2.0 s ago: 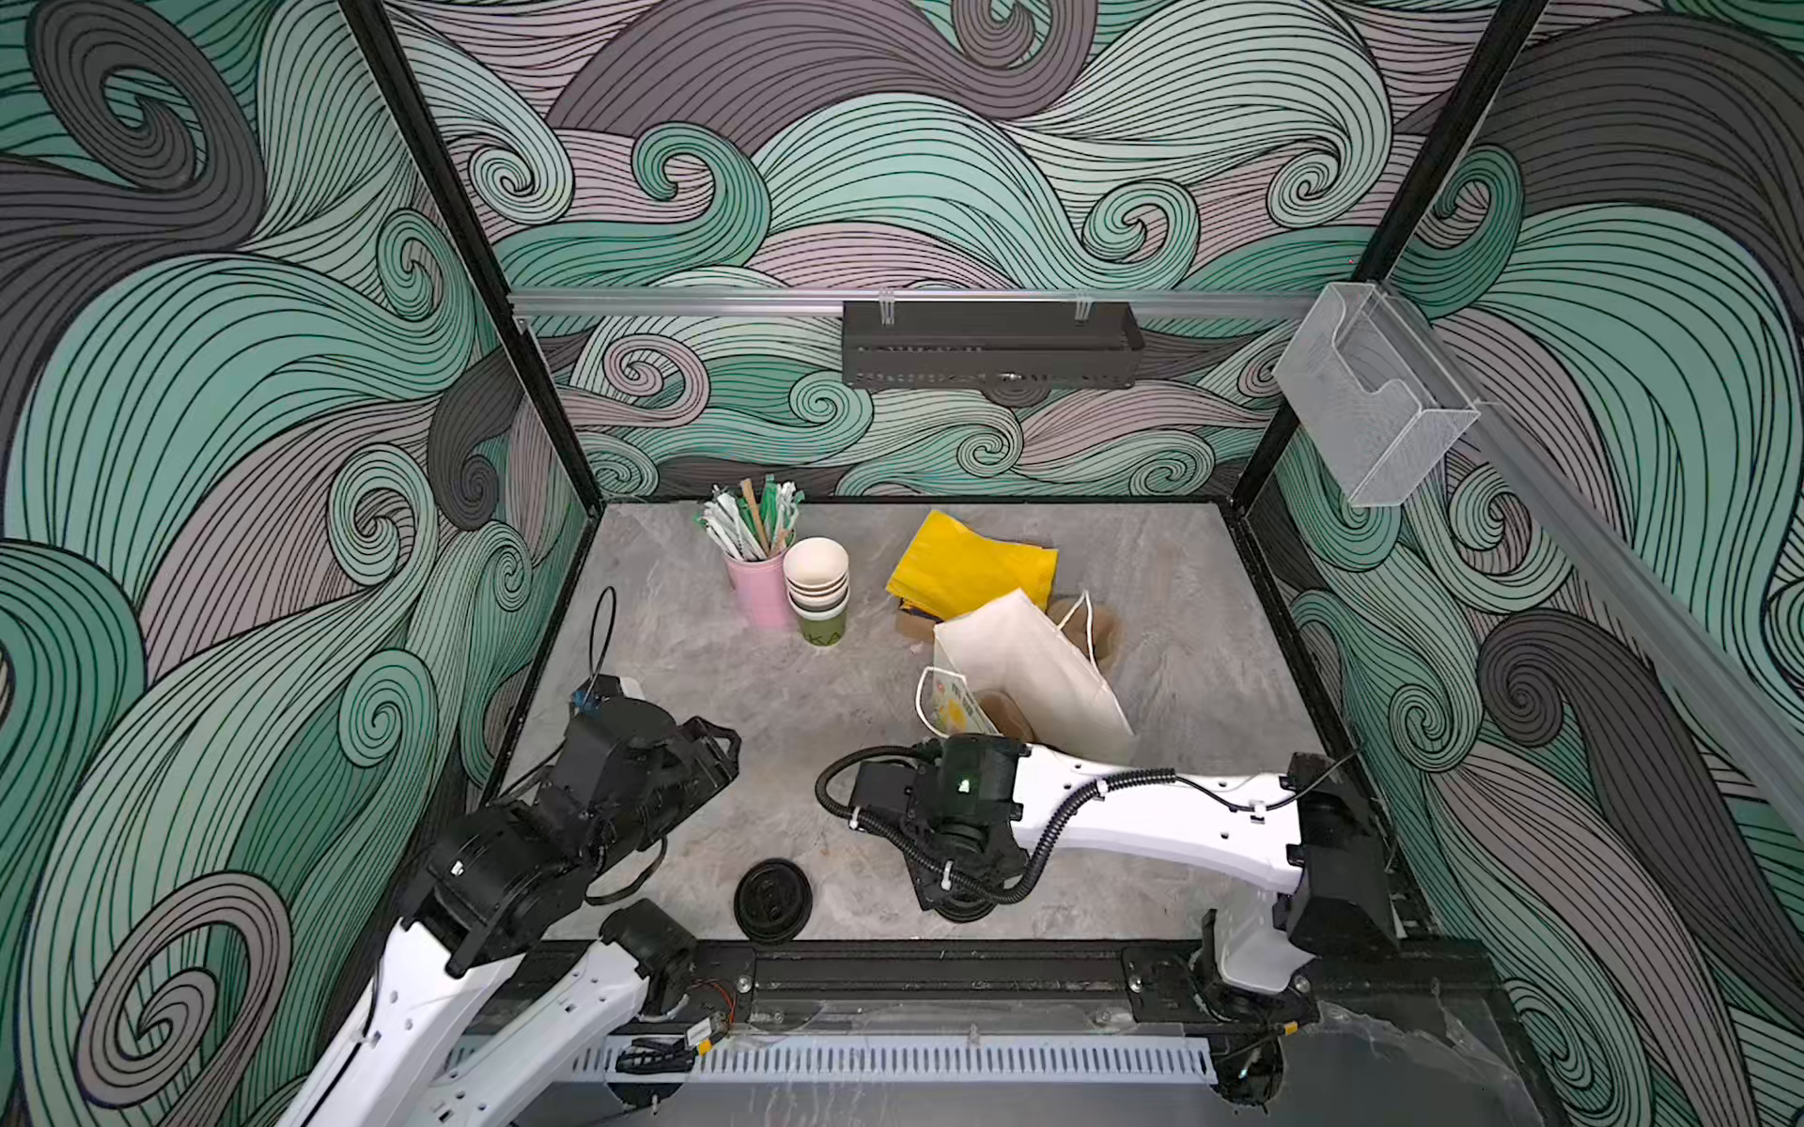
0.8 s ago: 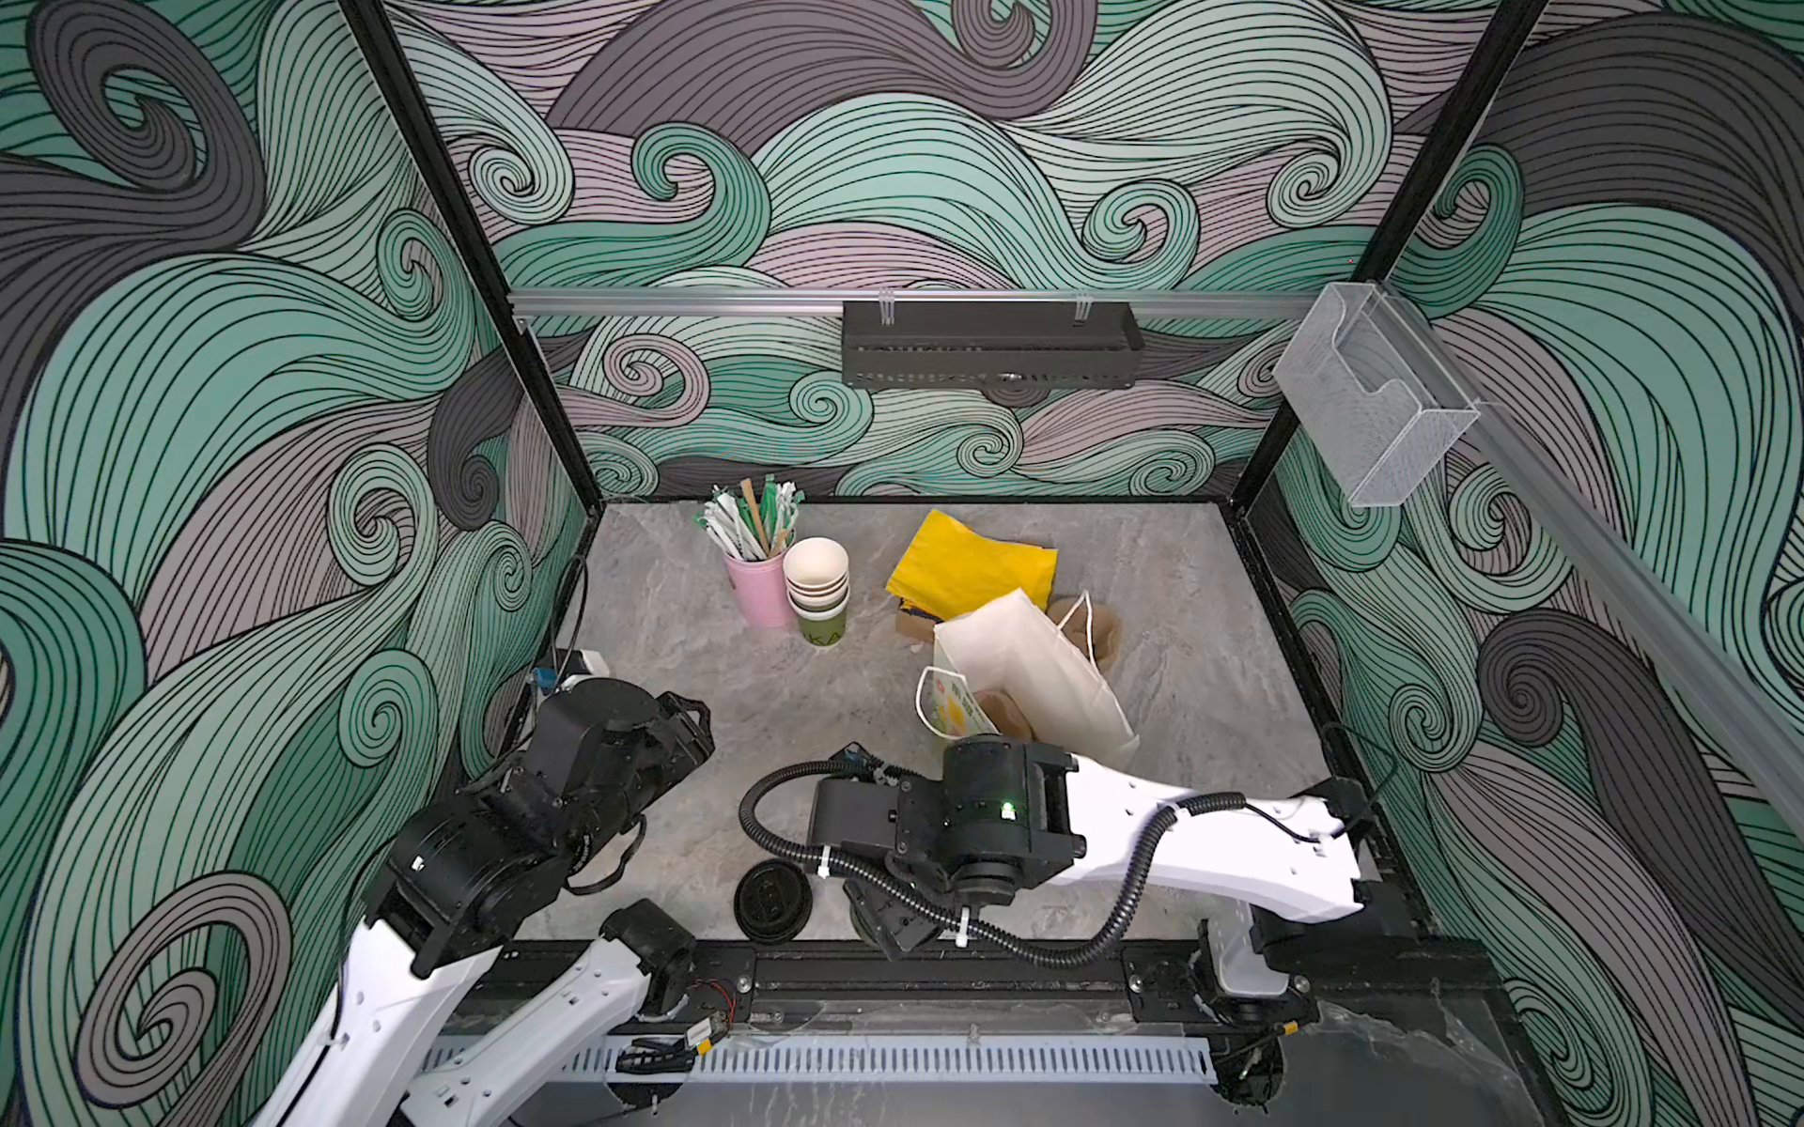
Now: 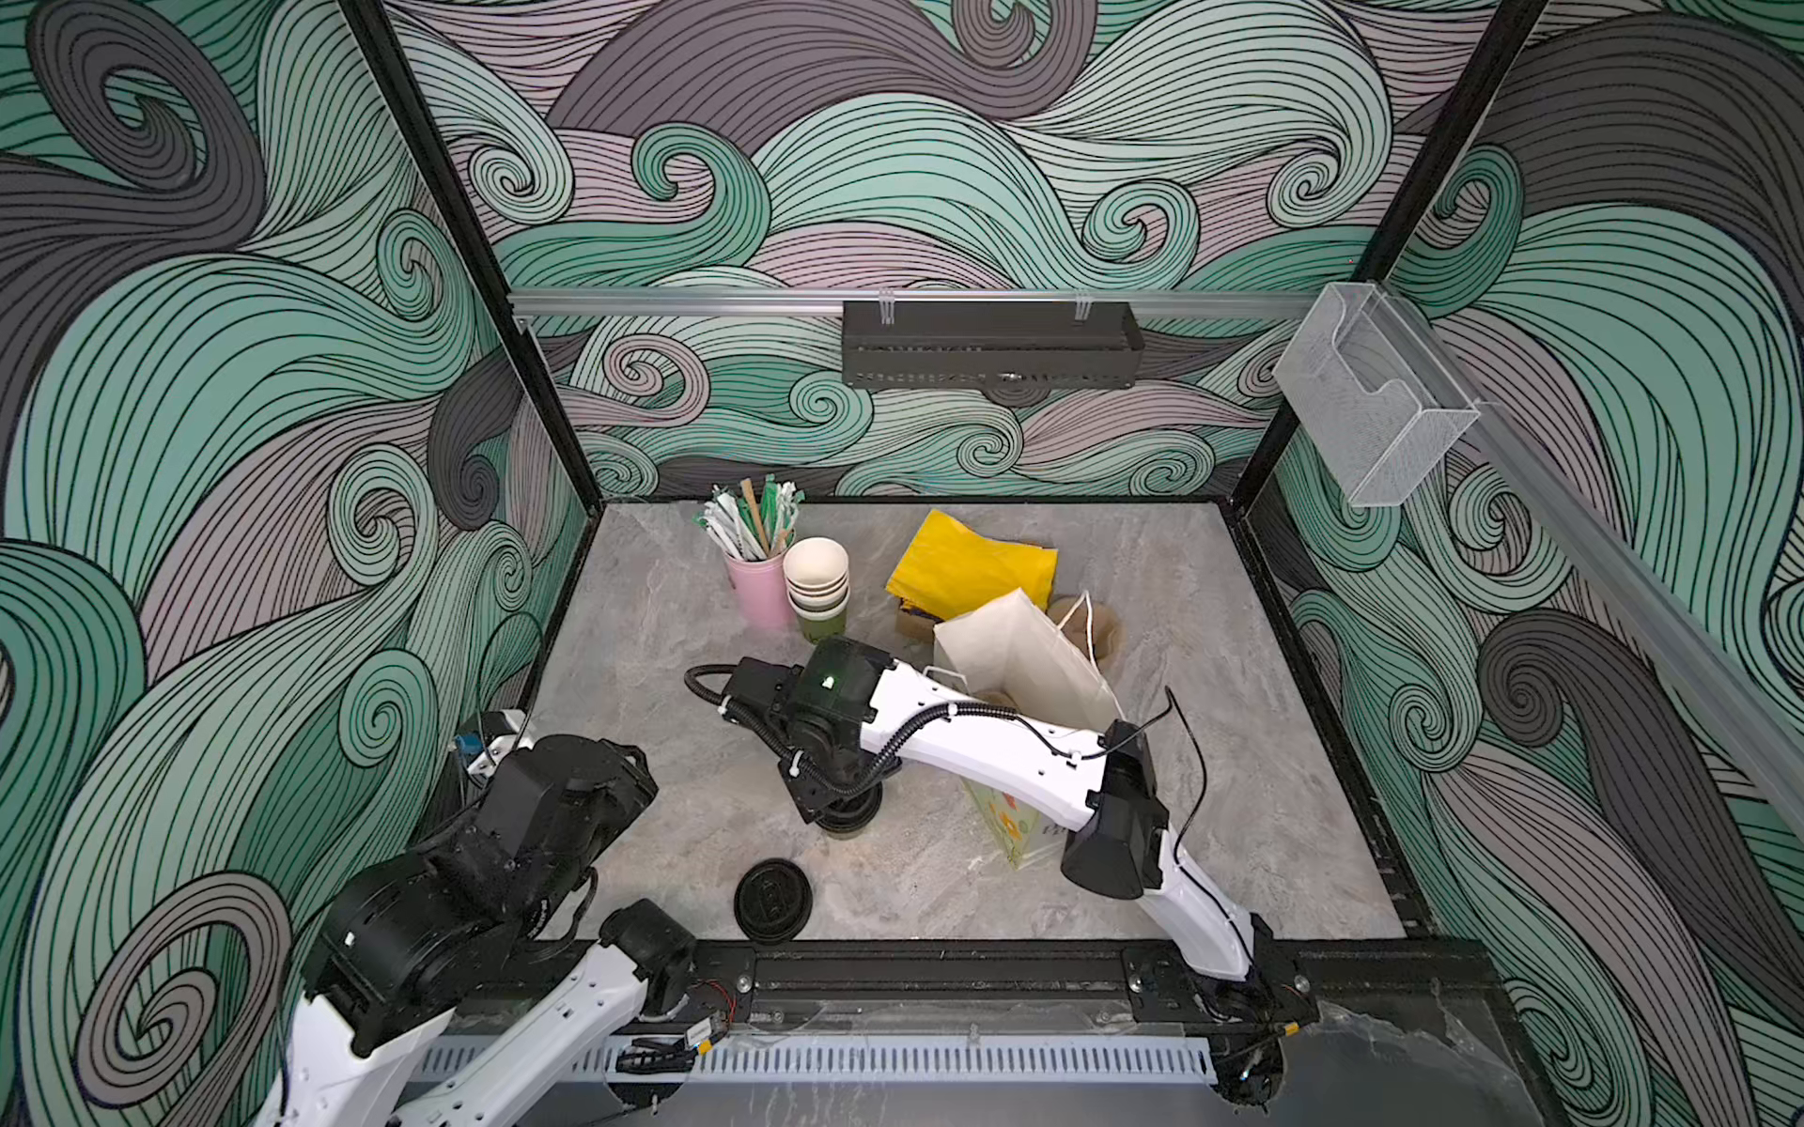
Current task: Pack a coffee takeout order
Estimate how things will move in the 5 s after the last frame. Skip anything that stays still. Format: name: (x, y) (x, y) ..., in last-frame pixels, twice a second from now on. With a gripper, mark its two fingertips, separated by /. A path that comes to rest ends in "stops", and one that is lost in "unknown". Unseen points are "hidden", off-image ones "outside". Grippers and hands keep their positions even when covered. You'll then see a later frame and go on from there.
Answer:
floral paper bag: (1023, 730) (1023, 730) (1023, 730) (1023, 730) (1023, 730) (1023, 730) (1023, 730) (1021, 734) (1032, 740) (1046, 739) (1072, 742)
green coffee cup with black lid: hidden hidden hidden hidden (1043, 772) (1043, 772) (1043, 772) (1048, 781) (1062, 783) (1071, 772) (1091, 766)
brown cardboard cup carrier: (1020, 749) (1020, 749) (1020, 749) hidden (1020, 749) (1020, 749) (1020, 749) (1020, 761) (1029, 770) (1041, 770) (1059, 771)
robot's left gripper: (599, 792)/(642, 750) (598, 794)/(642, 751) (603, 789)/(648, 748) (683, 697)/(734, 674) (838, 597)/(886, 593) (909, 578)/(960, 591) (907, 576)/(957, 591) (911, 576)/(962, 593) (899, 575)/(952, 591) (871, 619)/(926, 631) (903, 667)/(959, 678)
robot's right gripper: (818, 802)/(869, 772) (811, 806)/(873, 768) (799, 799)/(869, 758) (852, 771)/(922, 743) (1114, 742)/(1187, 766) (1087, 760)/(1146, 791) (1086, 768)/(1124, 789) (1117, 773)/(1125, 778) (1142, 755)/(1145, 756) (1150, 727)/(1153, 727) (1166, 683)/(1216, 688)

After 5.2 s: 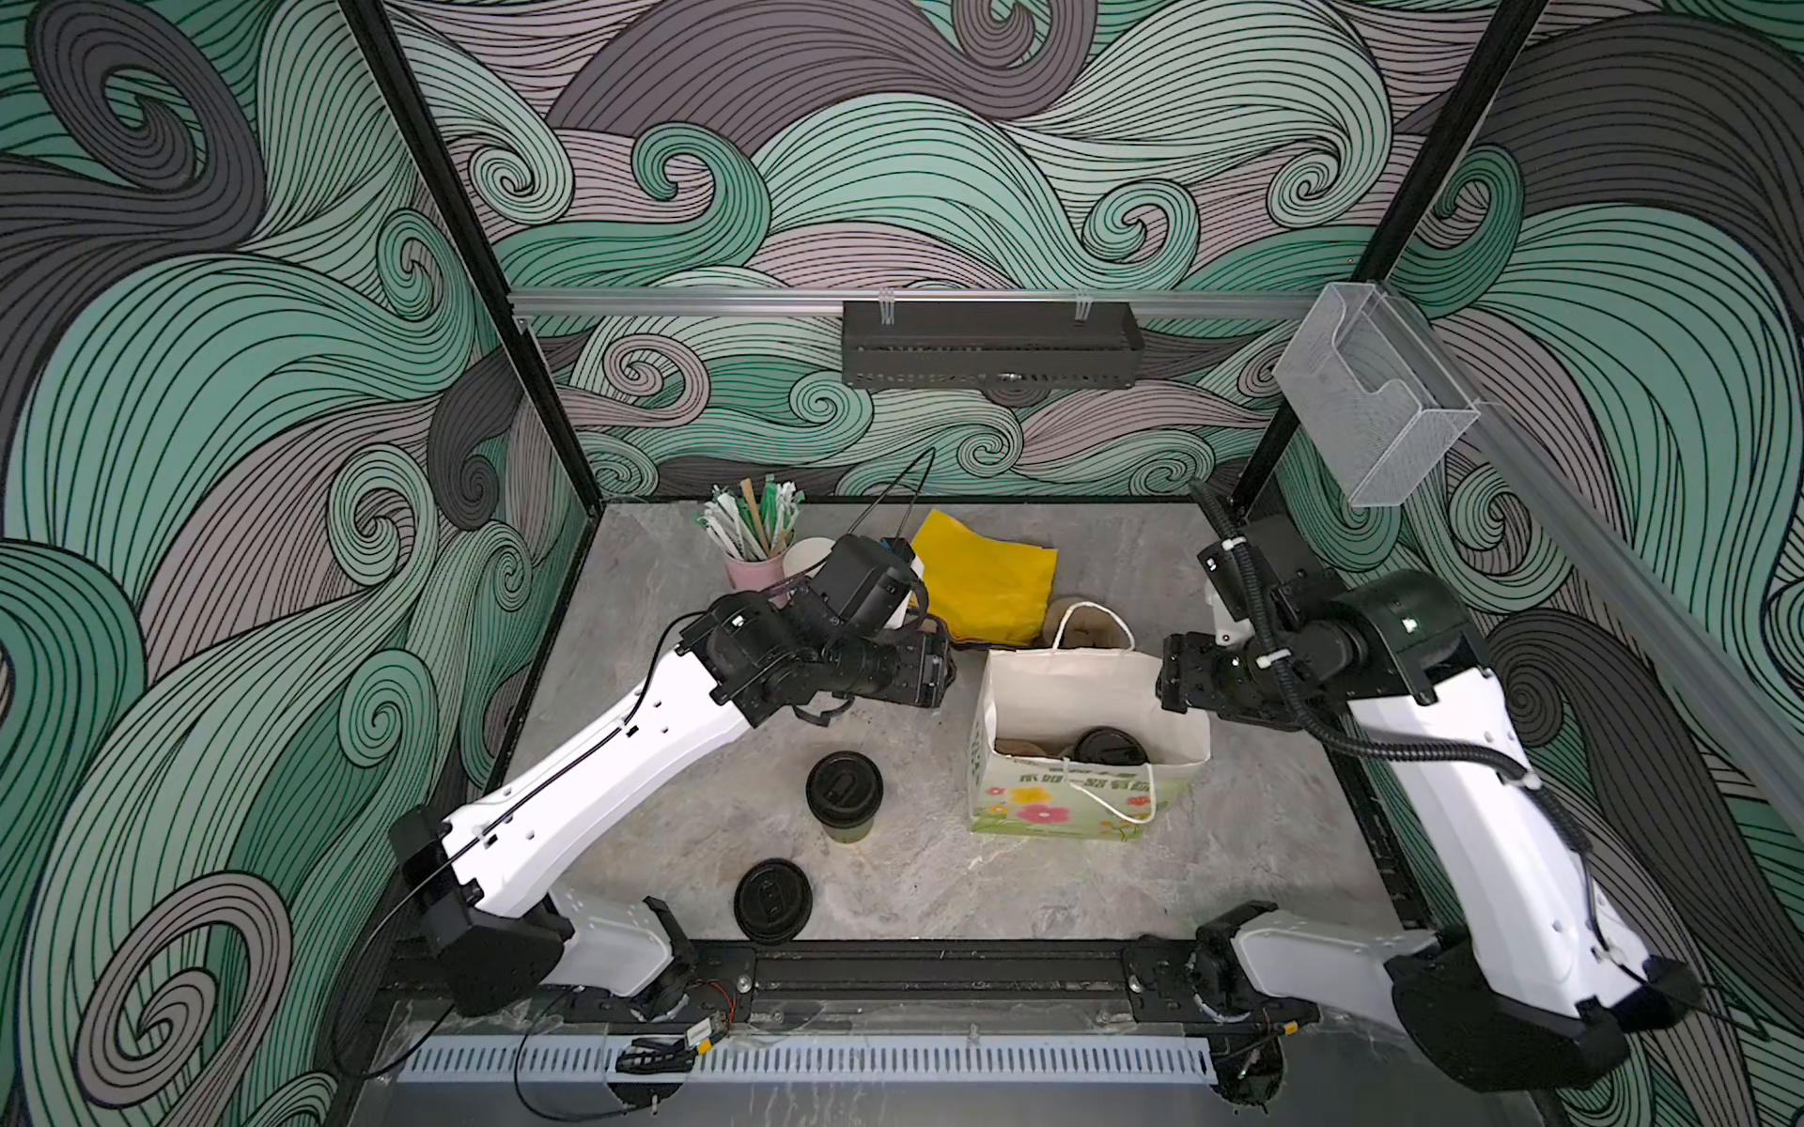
floral paper bag: (1085, 744) (1085, 744) (1085, 744) (1082, 744) (1068, 742) (1012, 733) (1026, 744) (1008, 753) (1009, 759) stops
green coffee cup with black lid: (1102, 766) (1102, 766) (1102, 766) (1102, 766) (1091, 764) (1037, 755) (1057, 752) (1037, 761) stops
brown cardboard cup carrier: (1068, 772) (1068, 772) (1068, 772) (1068, 772) (1058, 772) (1004, 769) (1026, 775) (1004, 780) stops
robot's left gripper: (896, 664)/(953, 673) (911, 648)/(967, 659) (1024, 619)/(1063, 655) (1059, 653)/(1068, 664) (1049, 655)/(1050, 657) (983, 641)/(985, 642) (979, 650)/(980, 650) (961, 668)/(973, 672) (924, 658)/(971, 678) (912, 669)/(971, 702) (930, 691)/(987, 724)
robot's right gripper: (1160, 690)/(1230, 703) (1191, 741)/(1210, 745) (1174, 723)/(1233, 738) (1178, 744)/(1241, 772) (1182, 740)/(1243, 771) (1170, 739)/(1230, 771) (1114, 740)/(1177, 771) (1105, 742)/(1155, 764) (1119, 746)/(1133, 752) (1134, 732)/(1136, 733) (1122, 696)/(1124, 697)

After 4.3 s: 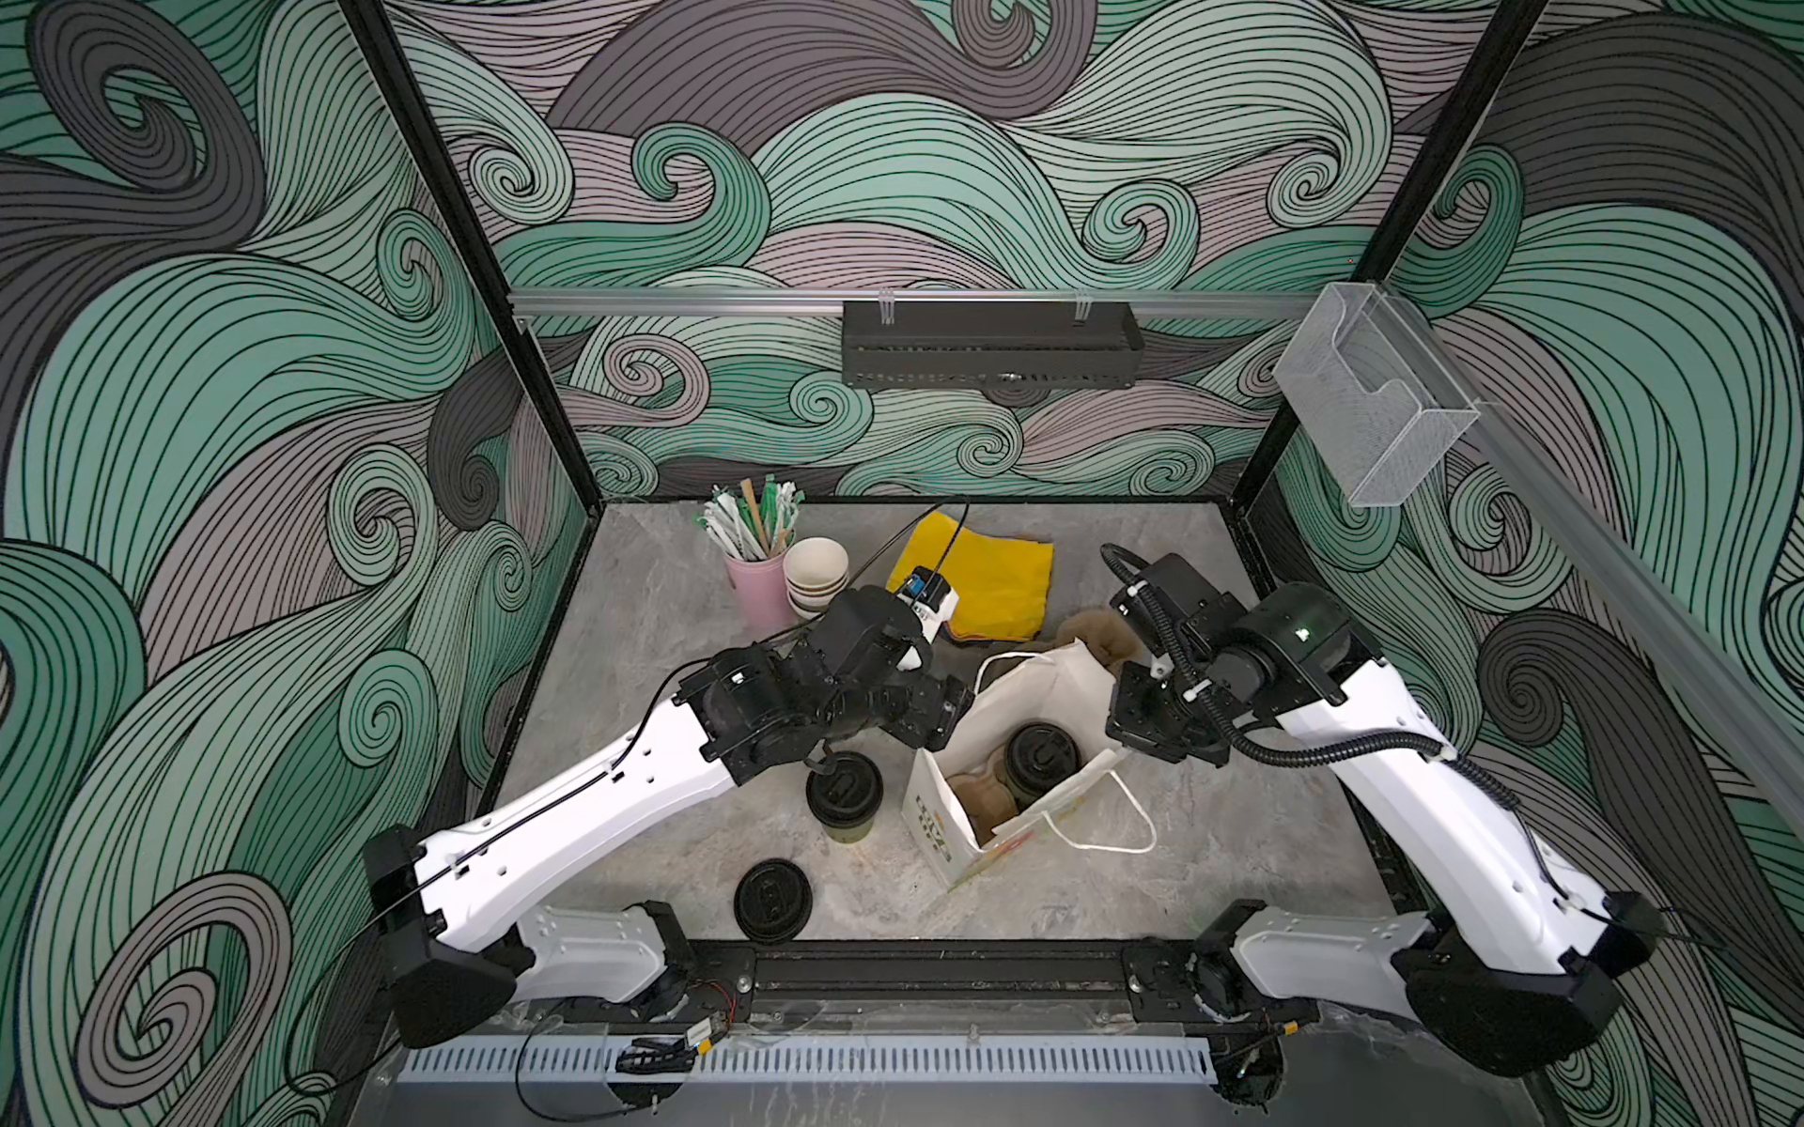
floral paper bag: (1012, 761) (1017, 762) (1023, 763) (1026, 764) (1026, 764) (1028, 764) (1053, 777) (1069, 783) stops
brown cardboard cup carrier: (1006, 789) (1013, 788) (1019, 787) (1023, 786) (1023, 786) (1025, 787) (1045, 797) (1057, 806) stops
robot's left gripper: (915, 667)/(971, 698) (925, 684)/(982, 717) (930, 693)/(987, 726) (852, 671)/(917, 694) (785, 711)/(855, 720) (790, 713)/(858, 719) (801, 701)/(868, 706) (803, 689)/(869, 689) (791, 699)/(856, 698) (790, 780)/(858, 787) (808, 786)/(873, 797)
robot's right gripper: (1127, 741)/(1129, 742) (1127, 707)/(1129, 707) (1118, 696)/(1126, 696) (1106, 675)/(1154, 683) (1109, 719)/(1178, 738) (1109, 762)/(1157, 776) (1146, 774)/(1151, 776) (1132, 752)/(1134, 752) (1111, 745)/(1158, 756) (1127, 744)/(1217, 772) (1148, 751)/(1237, 784)

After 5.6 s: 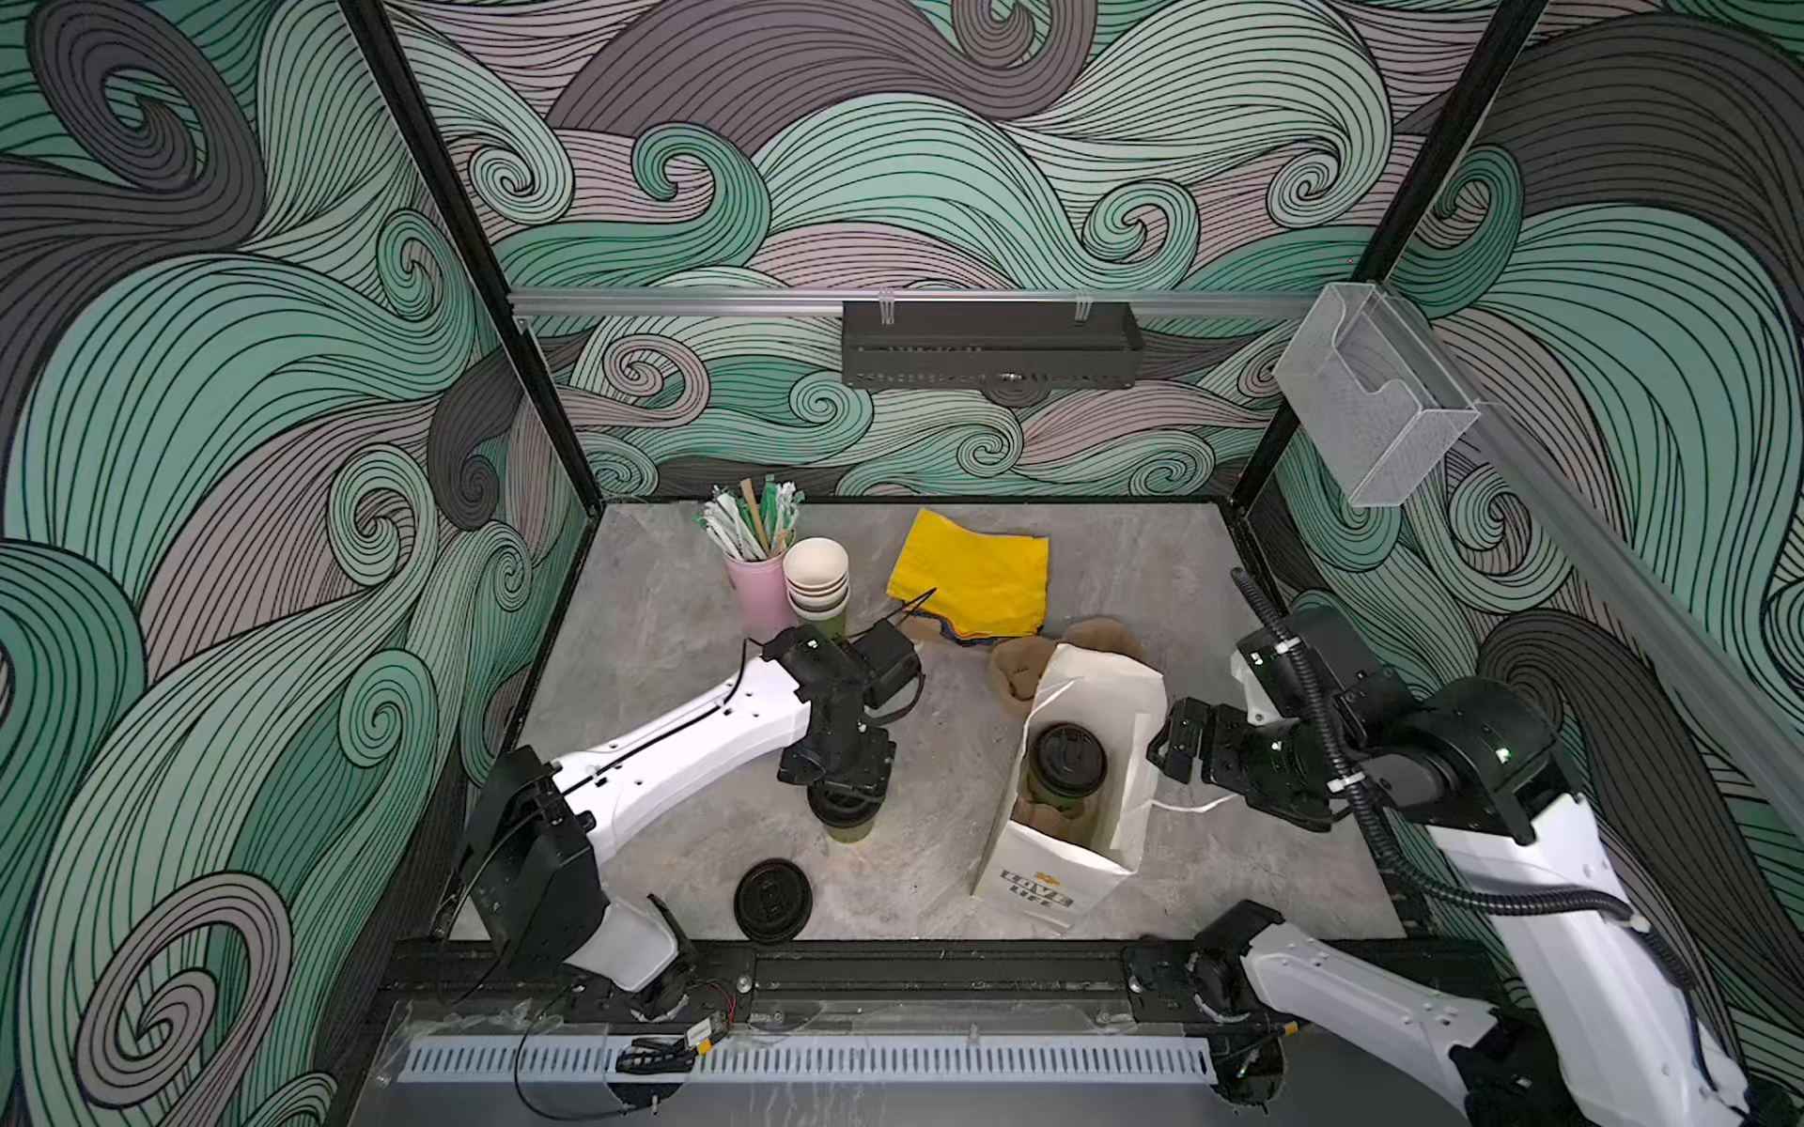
green coffee cup with black lid: (843, 795) (843, 795) (843, 795) (829, 792) (828, 779) (833, 776) (834, 773) (830, 770) stops
floral paper bag: (1071, 783) (1071, 783) (1071, 783) (1071, 783) (1071, 783) (1071, 783) (1071, 783) (1069, 781) (1050, 770) (1035, 752) (1037, 749)
brown cardboard cup carrier: (1057, 806) (1057, 806) (1057, 806) (1057, 806) (1057, 806) (1057, 806) hidden hidden hidden (1029, 775) (1029, 775)
robot's left gripper: (815, 781)/(873, 793) (815, 782)/(872, 794) (816, 783)/(871, 795) (806, 782)/(859, 794) (796, 767)/(851, 781) (801, 765)/(856, 778) (798, 764)/(852, 777) (795, 764)/(849, 775) (785, 766)/(839, 777) (778, 766)/(832, 777) (768, 746)/(823, 765)
robot's right gripper: (1151, 752)/(1240, 787) (1151, 751)/(1240, 786) (1151, 753)/(1239, 788) (1150, 758)/(1236, 792) (1125, 752)/(1198, 774) (1049, 801)/(1088, 755) (1043, 867)/(1056, 834) (1043, 854)/(1044, 851) (1003, 801)/(1004, 800) (941, 762)/(948, 756) (961, 731)/(1008, 702)

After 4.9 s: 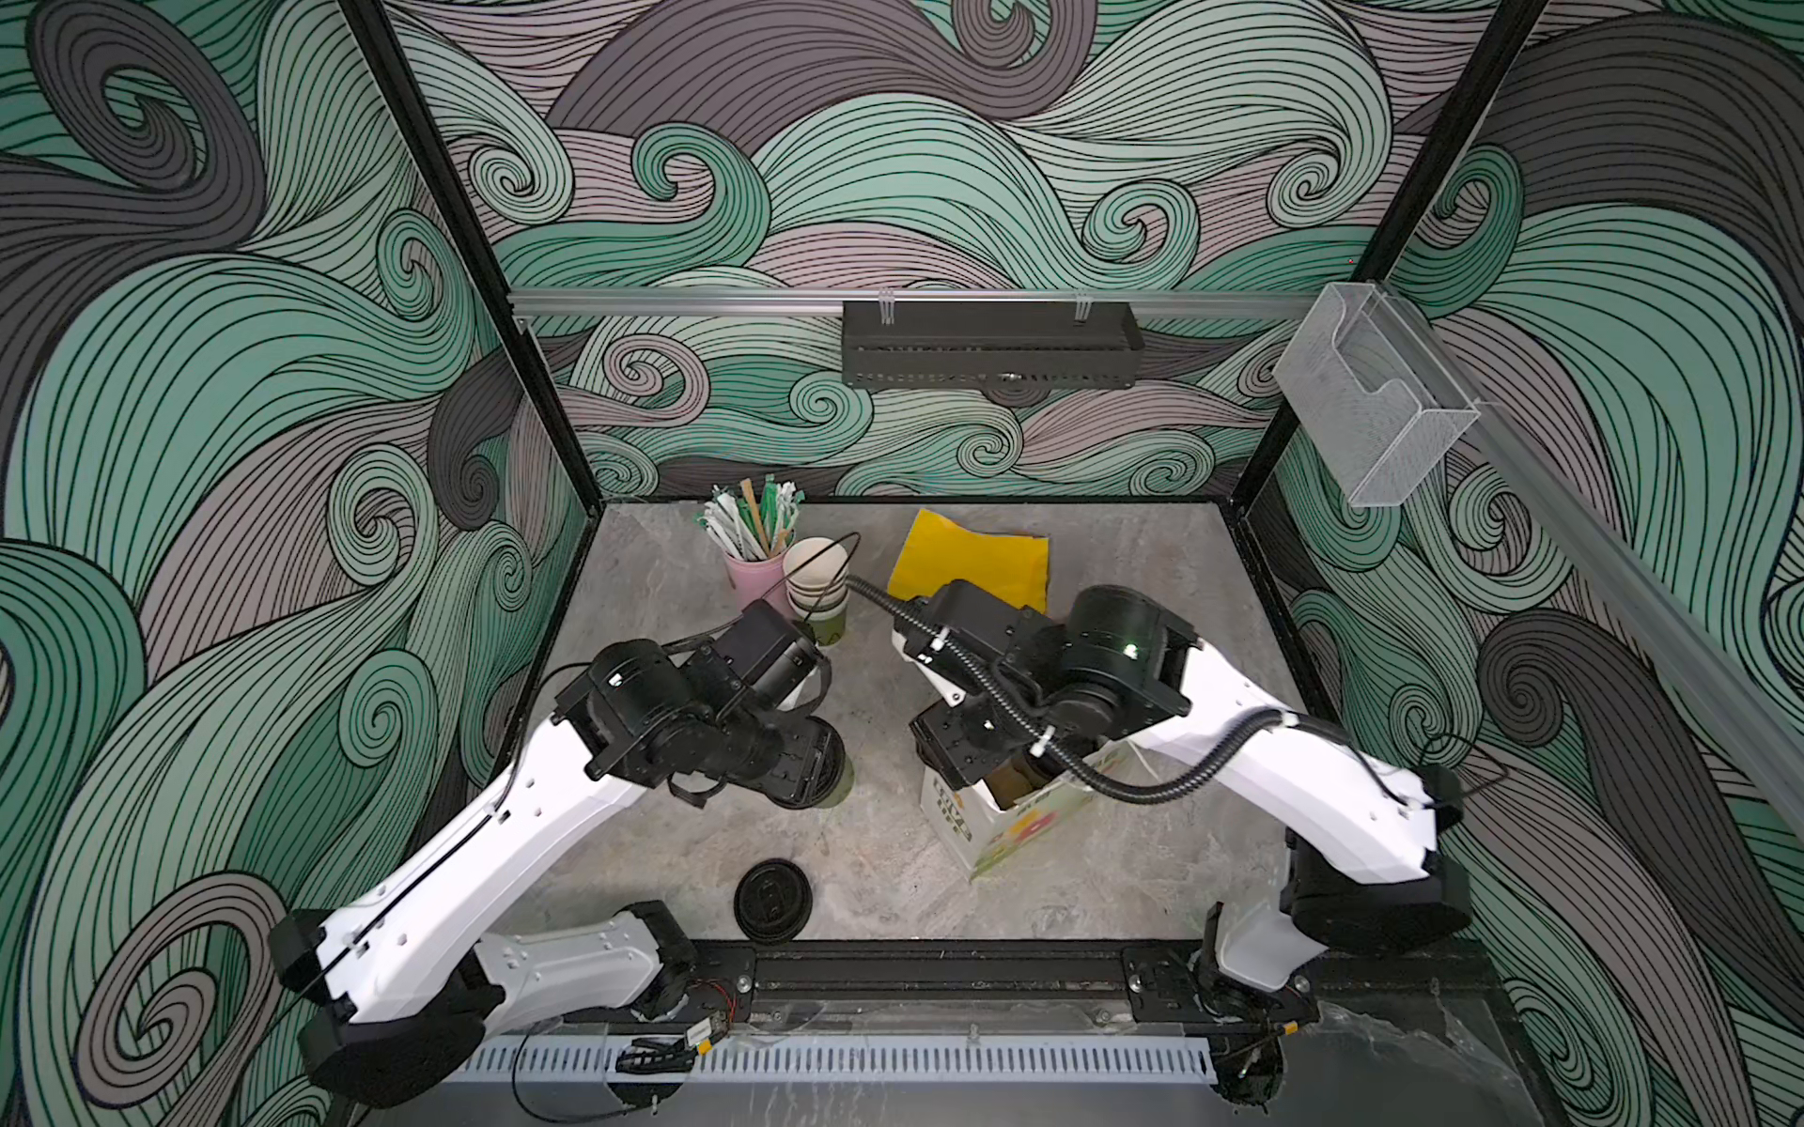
green coffee cup with black lid: (809, 766) (878, 750) (948, 734) (1018, 718) (1017, 718) (1010, 723) (997, 735) (981, 749) (980, 764) (978, 776) (978, 779)
robot's left gripper: (768, 755)/(823, 771) (831, 714)/(880, 749) (937, 686)/(980, 733) (978, 685)/(1023, 731) (983, 682)/(1029, 728) (980, 688)/(1025, 734) (966, 705)/(1010, 751) (950, 721)/(991, 768) (951, 731)/(989, 781) (953, 742)/(986, 793) (952, 752)/(985, 803)
robot's right gripper: (924, 752)/(969, 720) (1167, 680)/(1223, 676) (1201, 713)/(1257, 719) (1191, 693)/(1251, 700) (1130, 705)/(1173, 705) (1129, 685)/(1145, 683) (1121, 694)/(1123, 694) (1119, 731)/(1124, 730) (1126, 732)/(1183, 725) (1233, 691)/(1305, 690) (1246, 689)/(1321, 690)

